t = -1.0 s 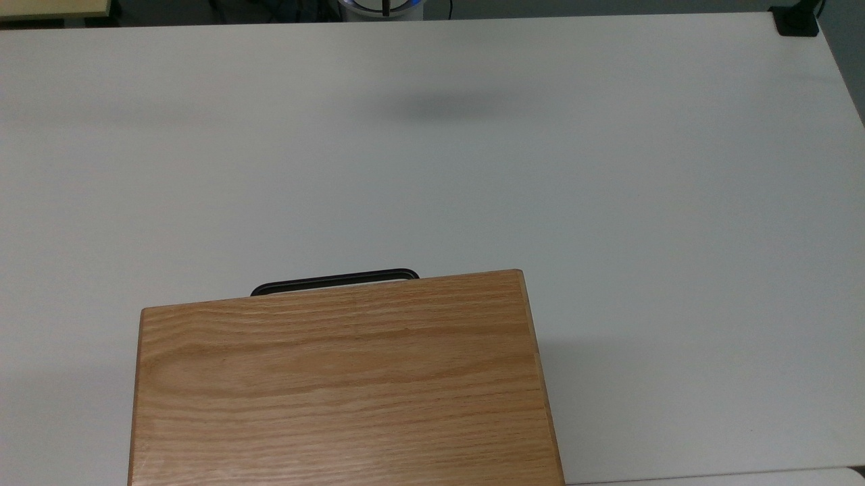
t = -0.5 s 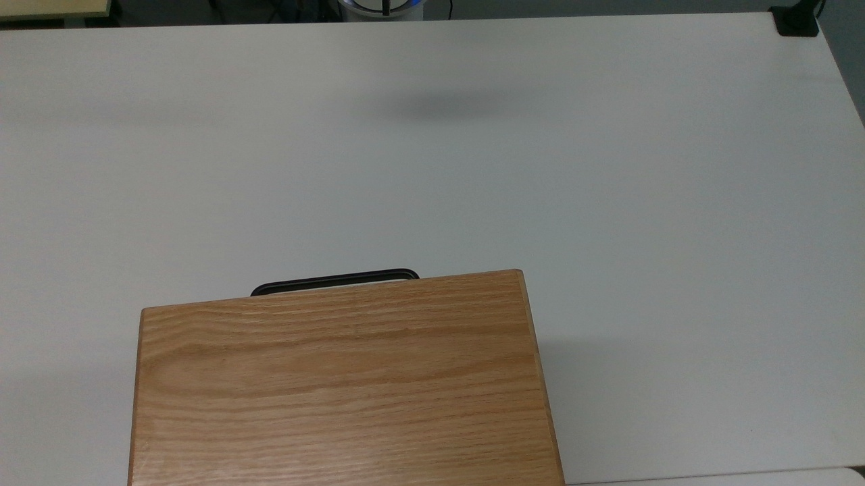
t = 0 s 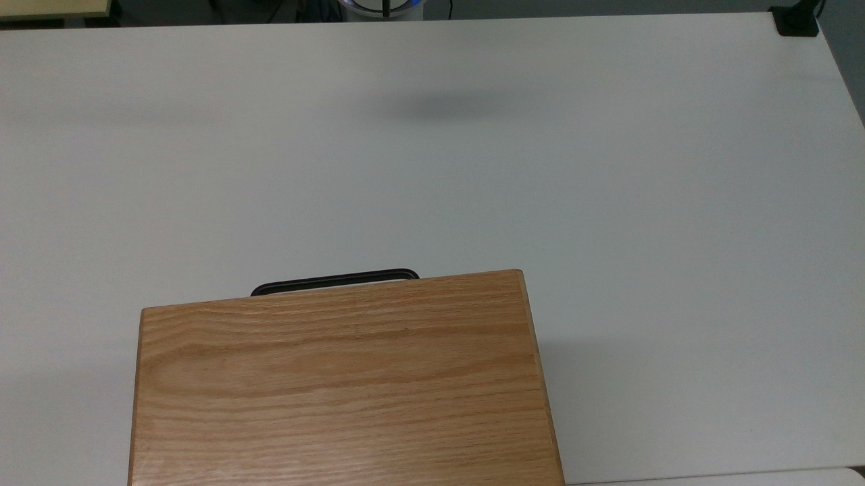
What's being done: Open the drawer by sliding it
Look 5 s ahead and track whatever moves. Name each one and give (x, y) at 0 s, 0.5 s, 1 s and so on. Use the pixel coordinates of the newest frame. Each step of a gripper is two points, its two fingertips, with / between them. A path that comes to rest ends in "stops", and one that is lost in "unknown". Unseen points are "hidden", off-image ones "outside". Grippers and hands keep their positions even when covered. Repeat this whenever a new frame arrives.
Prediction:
wooden drawer with black handle: (346, 404) (346, 404) (346, 404) (346, 404) (346, 404) (344, 396) (342, 349) (338, 273) (334, 212) (334, 199) (334, 198)
gripper: (306, 5)/(382, 10) (331, 68)/(399, 86) (323, 164)/(336, 199) (324, 236)/(324, 269) (319, 275)/(316, 297) (301, 284)/(300, 290) (301, 235)/(301, 240) (300, 158)/(300, 162) (303, 100)/(305, 104) (328, 49)/(360, 64) outside

